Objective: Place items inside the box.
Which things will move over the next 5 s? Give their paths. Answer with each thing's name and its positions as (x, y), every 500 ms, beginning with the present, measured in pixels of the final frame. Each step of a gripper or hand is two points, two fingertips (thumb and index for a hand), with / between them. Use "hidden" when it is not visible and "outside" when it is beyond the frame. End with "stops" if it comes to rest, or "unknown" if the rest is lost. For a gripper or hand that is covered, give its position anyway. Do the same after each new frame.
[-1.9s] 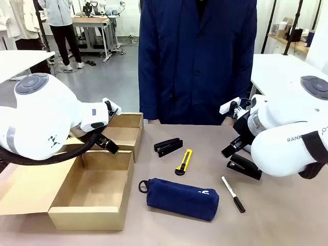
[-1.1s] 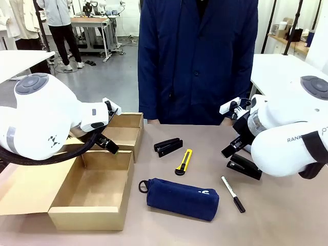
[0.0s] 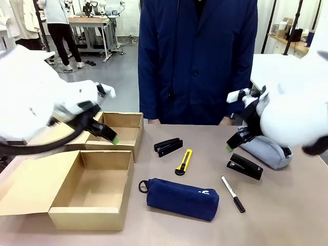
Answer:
light blue pencil case: (264, 147) (264, 147) (264, 147) (264, 147) (264, 147) (264, 147) (264, 146) (223, 121) (195, 100) (143, 104) (109, 120)
hand on the left: (160, 129)/(155, 137) (159, 129)/(155, 137) (159, 129)/(154, 137) (158, 129)/(154, 137) (157, 130)/(153, 138) (157, 129)/(153, 137) (158, 129)/(154, 137) (165, 113)/(162, 120) (177, 91)/(176, 100) (139, 94)/(130, 95) (109, 109)/(97, 111)
hand on the right: (218, 127)/(221, 135) (217, 127)/(220, 135) (216, 127)/(220, 135) (216, 127)/(219, 135) (213, 111)/(211, 120) (260, 137)/(286, 140) (264, 143)/(284, 146) (222, 113)/(231, 121) (182, 84)/(188, 96) (190, 97)/(194, 102) (213, 124)/(217, 128)
robot's left gripper: (117, 142)/(100, 134) (39, 113)/(36, 120) outside outside outside stops
robot's right gripper: (247, 140)/(228, 148) (322, 125)/(310, 110) outside outside outside outside outside outside outside (267, 165)/(236, 150) (223, 220)/(187, 220)

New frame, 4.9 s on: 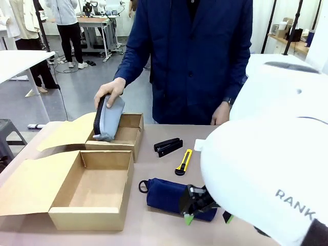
light blue pencil case: (109, 118) (110, 127) (111, 131) stops
navy blue pencil case: (182, 199) (182, 199) (182, 199) (182, 199) (182, 199) (182, 199) (182, 200) (181, 201) (180, 204) (188, 206) (202, 208)
black stapler: (169, 147) (169, 147) (169, 147) (169, 147) (169, 147) (169, 147) (169, 147) (169, 147) (169, 147) (164, 139) (157, 125)
hand on the left: (109, 106)/(96, 108) (112, 123)/(99, 126) (117, 125)/(99, 128) (121, 115)/(108, 115) outside outside outside outside (163, 111)/(161, 117) (161, 110)/(158, 117) (158, 108)/(151, 115)
robot's right gripper: (225, 217)/(189, 215) (223, 219)/(188, 219) (208, 196)/(175, 193) (202, 189)/(170, 185) (202, 185)/(176, 195) (186, 178)/(178, 201) (184, 189)/(179, 212) (183, 203)/(178, 221) (180, 210)/(179, 214) (178, 211)/(177, 214) (185, 222)/(185, 223)

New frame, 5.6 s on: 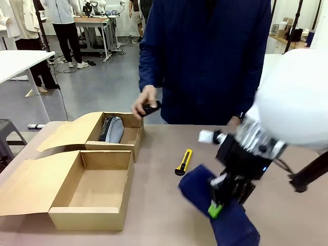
navy blue pencil case: (219, 210) (178, 196) (137, 182) (97, 171) (67, 177) (71, 178) (75, 181) (83, 184) (86, 183) (85, 182) (84, 181)
hand on the left: (154, 106)/(143, 114) (145, 110)/(136, 116) (136, 113)/(128, 117) (128, 116)/(122, 119) outside outside outside outside outside outside outside
hand on the right: (228, 126)/(231, 134) outside outside outside (218, 128)/(221, 136) (214, 126)/(217, 134) outside outside outside outside outside
robot's right gripper: (211, 215)/(210, 216) (219, 186)/(218, 186) (195, 173)/(194, 172) (97, 164)/(96, 163) (69, 172)/(68, 172) (73, 174)/(71, 173) (77, 177)/(76, 176) (83, 183)/(82, 182) (90, 183)/(84, 181) (98, 186)/(75, 177) (95, 185)/(70, 175)

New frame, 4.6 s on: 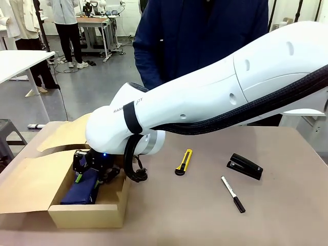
yellow utility knife: (183, 162) (184, 156) (184, 150) hidden hidden hidden (136, 137) stops
hand on the left: outside outside (186, 139)/(180, 151) outside outside outside (159, 122)/(155, 128) (151, 128)/(147, 135) (149, 129)/(143, 136) outside outside
hand on the right: outside outside outside outside (225, 127)/(228, 135) (222, 127)/(225, 135) (217, 127)/(221, 135) (213, 126)/(217, 135) (212, 126)/(216, 134) (213, 127)/(217, 135) (216, 135)/(220, 144)
robot's right gripper: (92, 186)/(78, 180) (95, 184)/(68, 173) (97, 180)/(67, 169) (113, 203)/(76, 196) (126, 206)/(89, 201) (180, 162)/(155, 140) (249, 156)/(240, 128) (304, 164)/(313, 134) (315, 179)/(322, 150) (316, 175)/(325, 146) (316, 176)/(324, 147)

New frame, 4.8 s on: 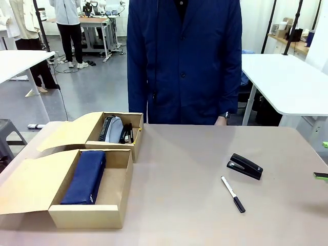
white marker with black cap: (233, 195) (233, 195) (233, 195) (233, 194) (207, 160) (190, 117) (150, 114) (129, 120) (133, 134) stops
hand on the left: outside outside outside (157, 126)/(153, 134) (156, 122)/(153, 130) (167, 109)/(167, 113) (141, 110)/(136, 113) (130, 118)/(124, 122) (138, 122)/(132, 129) (154, 109)/(148, 113) (149, 122)/(145, 129)
hand on the right: (215, 127)/(218, 135) (218, 146)/(223, 158) (220, 166)/(228, 181) (225, 187)/(230, 195) (204, 154)/(210, 158) (193, 110)/(190, 114) (212, 117)/(213, 121) (226, 123)/(229, 128) (227, 126)/(230, 134) (222, 127)/(225, 135) (216, 126)/(220, 134)
robot's right gripper: (316, 175)/(325, 146) (309, 172)/(308, 150) (303, 157)/(299, 145) outside outside outside (276, 159)/(258, 147) (257, 167)/(231, 162) (274, 162)/(248, 158) (272, 164)/(246, 160) (256, 154)/(237, 161)

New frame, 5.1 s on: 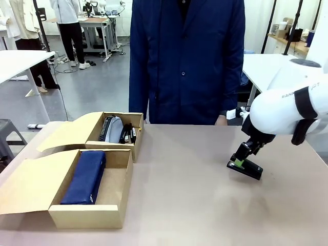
black stapler: (245, 167) (245, 167) (245, 167) (245, 167) (246, 167) (254, 169) (277, 179) (268, 179) (253, 179) (252, 168) (259, 153)
cardboard box with hinged lid: (98, 135) (98, 135) (98, 135) (98, 135) (98, 135) (98, 135) (98, 135) (108, 125) (113, 131) (115, 134) (115, 135)
hand on the left: (146, 127)/(142, 133) outside outside outside outside (135, 108)/(129, 112) (94, 101)/(97, 109) (93, 69)/(97, 78) (126, 96)/(124, 99) (141, 110)/(136, 111) (143, 115)/(139, 117)
hand on the right: (215, 126)/(219, 134) (214, 125)/(218, 133) (214, 125)/(218, 134) (215, 126)/(218, 134) (192, 113)/(193, 121) (136, 101)/(135, 108) (70, 122)/(63, 140) (76, 84)/(66, 108) (115, 114)/(112, 128) (131, 132)/(132, 139) (133, 139)/(135, 143)
robot's right gripper: (252, 154)/(237, 163) (252, 155)/(240, 167) (248, 162)/(238, 173) (246, 170)/(243, 174) (247, 169)/(243, 173) (257, 172)/(251, 175) (279, 182)/(269, 183) (270, 183)/(261, 183) (244, 187)/(234, 185) (268, 170)/(258, 164) (250, 158)/(242, 152)

